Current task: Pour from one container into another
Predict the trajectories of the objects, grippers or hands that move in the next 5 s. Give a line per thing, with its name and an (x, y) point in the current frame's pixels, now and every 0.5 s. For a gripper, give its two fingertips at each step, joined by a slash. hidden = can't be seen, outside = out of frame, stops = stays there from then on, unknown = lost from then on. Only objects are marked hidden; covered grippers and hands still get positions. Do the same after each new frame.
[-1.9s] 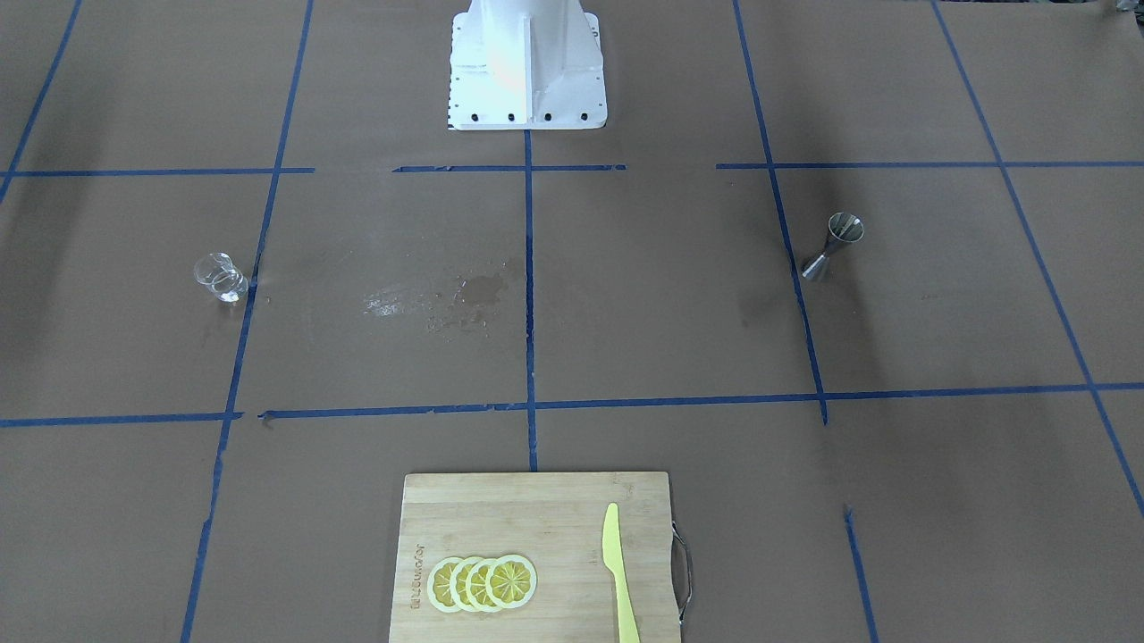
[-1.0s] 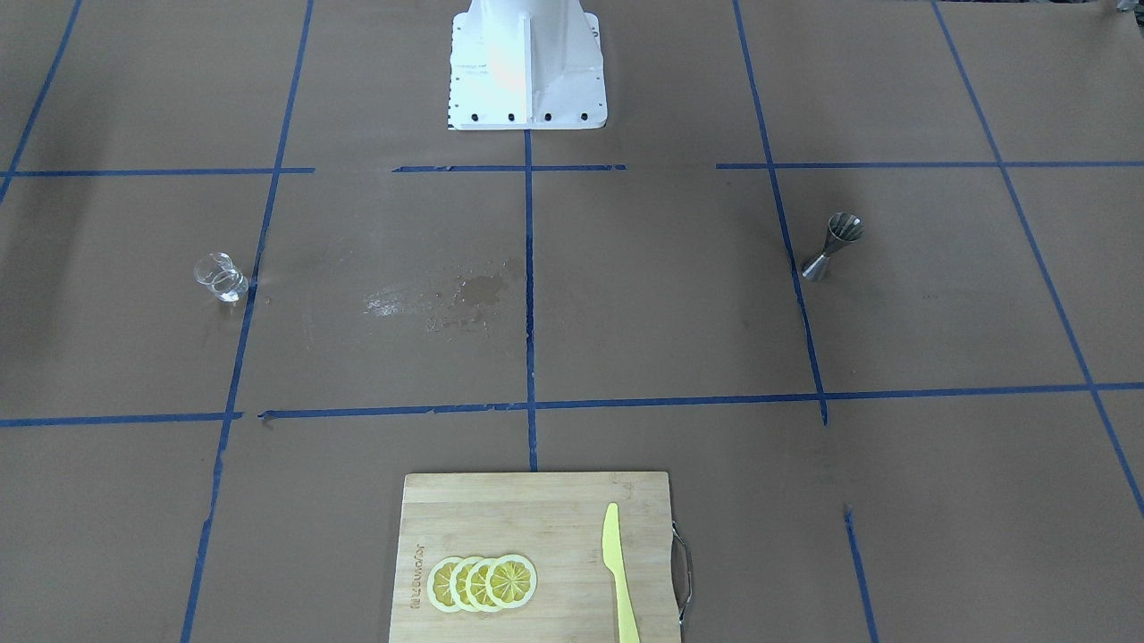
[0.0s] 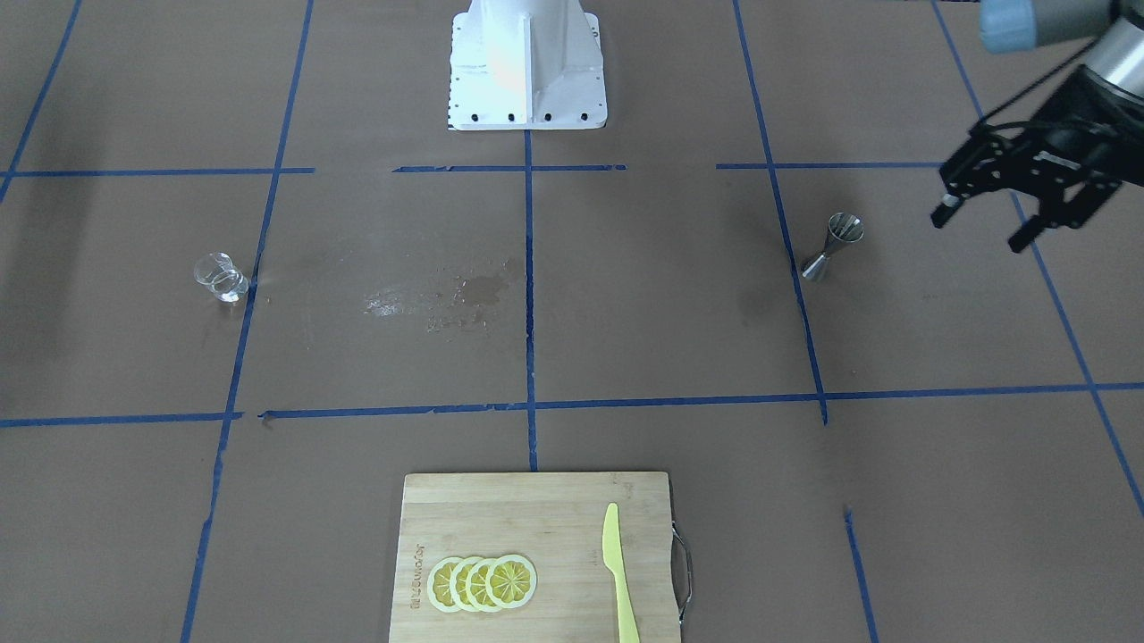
robot's left gripper: (989, 238)/(917, 217) (868, 164)/(808, 163) (833, 141)/(781, 148) (849, 162)/(798, 172) (850, 199)/(801, 208) (842, 209)/(793, 218) (840, 216)/(791, 224) (859, 236)/(809, 246) (858, 259)/(810, 271) (869, 268)/(822, 281) (873, 274)/(826, 287)
robot's right gripper: outside outside outside outside (31, 179)/outside (74, 172)/(16, 177) (130, 180)/(69, 186) (160, 182)/(101, 187) (170, 181)/(111, 186) (178, 179)/(120, 185) (180, 180)/(123, 186)

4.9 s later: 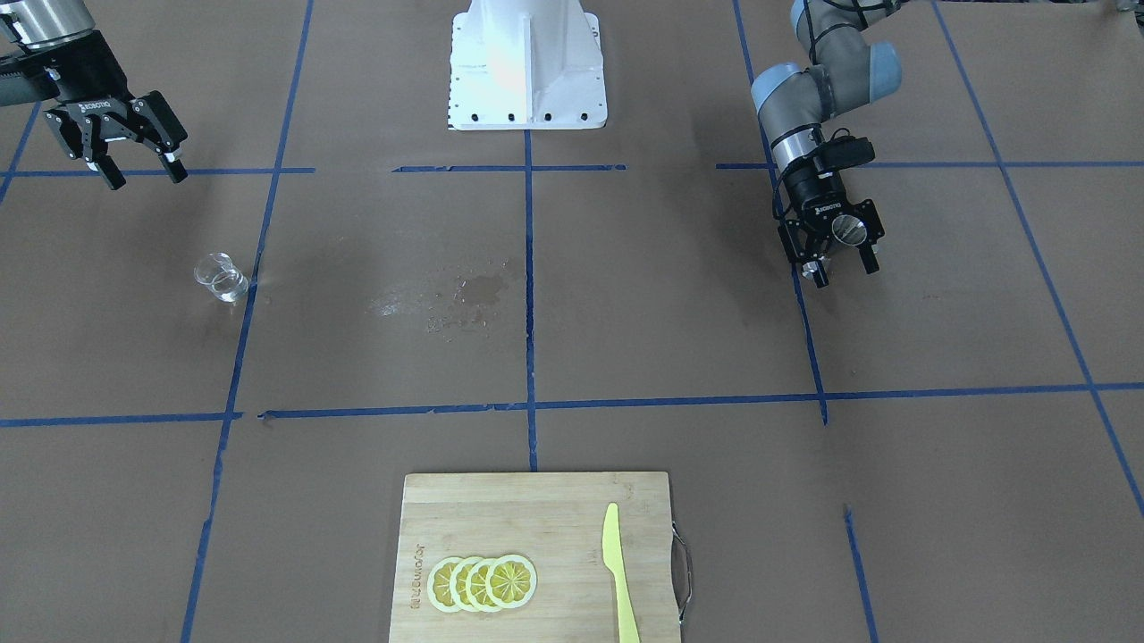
steel double-cone jigger: (833, 245) (833, 245) (833, 245) (833, 245) (835, 245) (837, 246) (840, 236) (843, 211) (847, 186) (820, 178) (791, 172)
robot's left gripper: (873, 273)/(825, 286) (868, 275)/(823, 288) (862, 274)/(817, 286) (858, 273)/(816, 284) (853, 274)/(816, 283) (849, 276)/(825, 282) (850, 270)/(838, 273) (872, 241)/(859, 243) (860, 223)/(847, 224) (819, 234)/(806, 232) (771, 211)/(755, 207)

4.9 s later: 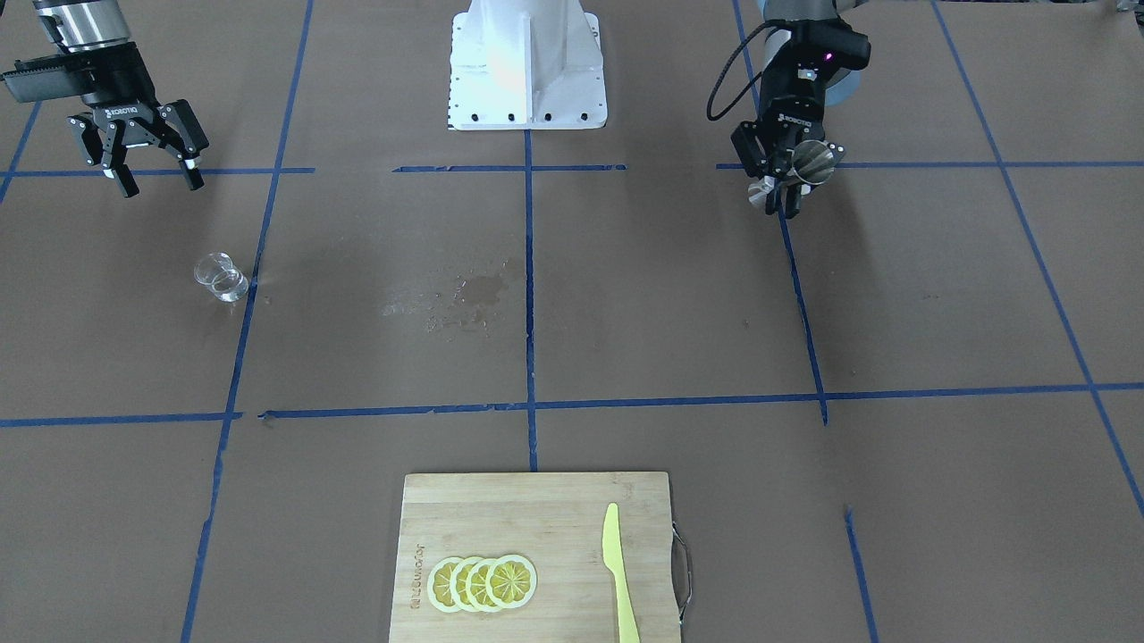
steel double-cone jigger: (797, 173) (770, 167) (753, 163) stops
robot's left gripper: (791, 217)/(775, 213) (749, 207)/(733, 203) stops
robot's right gripper: (196, 189)/(135, 195) (207, 199)/(142, 204) (246, 220)/(180, 224) (259, 239)/(193, 242) (249, 259)/(183, 259) (253, 276)/(187, 274) (256, 280)/(190, 278) (256, 282)/(192, 281) (252, 286)/(191, 284) (255, 291)/(195, 289) (253, 296)/(200, 294)

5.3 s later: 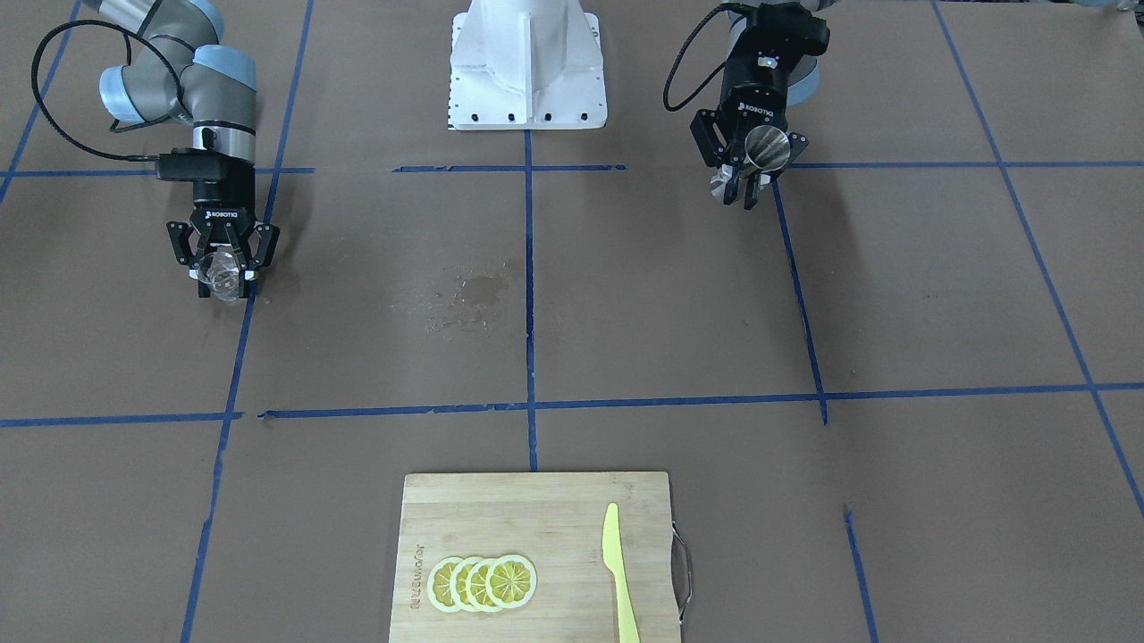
clear glass measuring cup: (223, 277) (234, 259) (256, 244) (300, 238) (344, 232) (363, 222) (375, 211) (387, 203) (395, 203) (402, 202) (407, 202)
steel double-cone jigger: (753, 163) (731, 156) (696, 150) (632, 146) (567, 142) (548, 160) (539, 183) (527, 200) (510, 208) (493, 215) (485, 215)
robot's left gripper: (748, 206)/(731, 202) (746, 204)/(730, 200) (679, 197)/(663, 192) (598, 189)/(585, 181) (543, 177)/(532, 166) (526, 203)/(516, 194) (523, 227)/(513, 218) (513, 229)/(503, 220) (501, 243)/(490, 234) (485, 248)/(475, 240) (477, 250)/(467, 241)
robot's right gripper: (241, 299)/(206, 298) (244, 285)/(208, 287) (273, 272)/(233, 275) (324, 261)/(282, 268) (378, 253)/(337, 263) (403, 237)/(362, 248) (414, 226)/(372, 238) (414, 225)/(374, 236) (415, 224)/(375, 234) (426, 225)/(387, 234) (430, 227)/(390, 235)

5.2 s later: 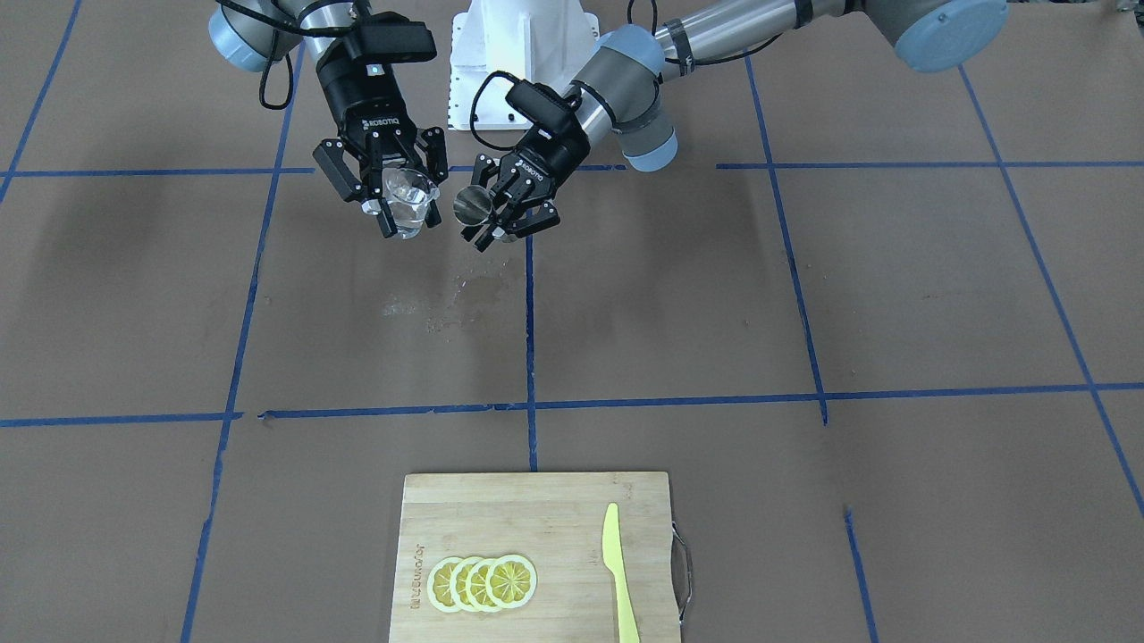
clear glass measuring cup: (408, 202) (408, 201) (408, 198) (411, 194) (413, 189) (415, 187) stops
robot's right gripper: (431, 227)/(392, 235) (437, 229)/(398, 237) (422, 232)/(384, 236) (425, 225)/(389, 228) (430, 219)/(395, 220) (433, 216)/(399, 215) (436, 215)/(404, 212) (433, 213)/(403, 207) stops

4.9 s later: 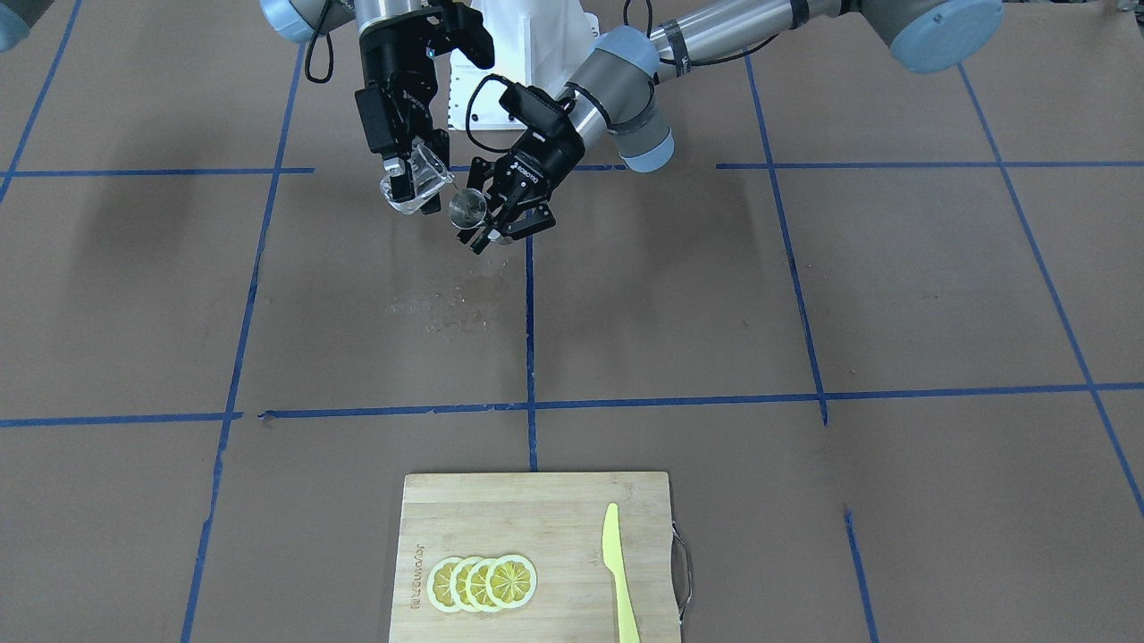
clear glass measuring cup: (417, 180) (418, 177) (422, 175) (427, 172) (431, 169) (434, 163) (430, 158) (417, 156) (401, 154) (380, 158) (358, 162)
steel double-cone jigger: (479, 218) (479, 218) (479, 218) (479, 218) (479, 218) (480, 218) (485, 215) (493, 209) (516, 209) (596, 233) (675, 257)
robot's left gripper: (472, 251)/(461, 243) (472, 251)/(461, 243) (472, 252)/(461, 243) (472, 252)/(461, 243) (472, 251)/(461, 243) (471, 251)/(461, 242) (474, 251)/(463, 242) (476, 248)/(465, 240) (499, 238)/(487, 229) (575, 266)/(561, 259) (671, 299)/(655, 295)
robot's right gripper: (428, 212)/(404, 201) (431, 209)/(408, 196) (431, 210)/(408, 197) (432, 209)/(410, 195) (444, 201)/(421, 187) (448, 197)/(423, 183) (449, 189)/(418, 176) (441, 184)/(400, 175) (424, 182)/(376, 179) (416, 179)/(368, 181) (392, 190)/(345, 193)

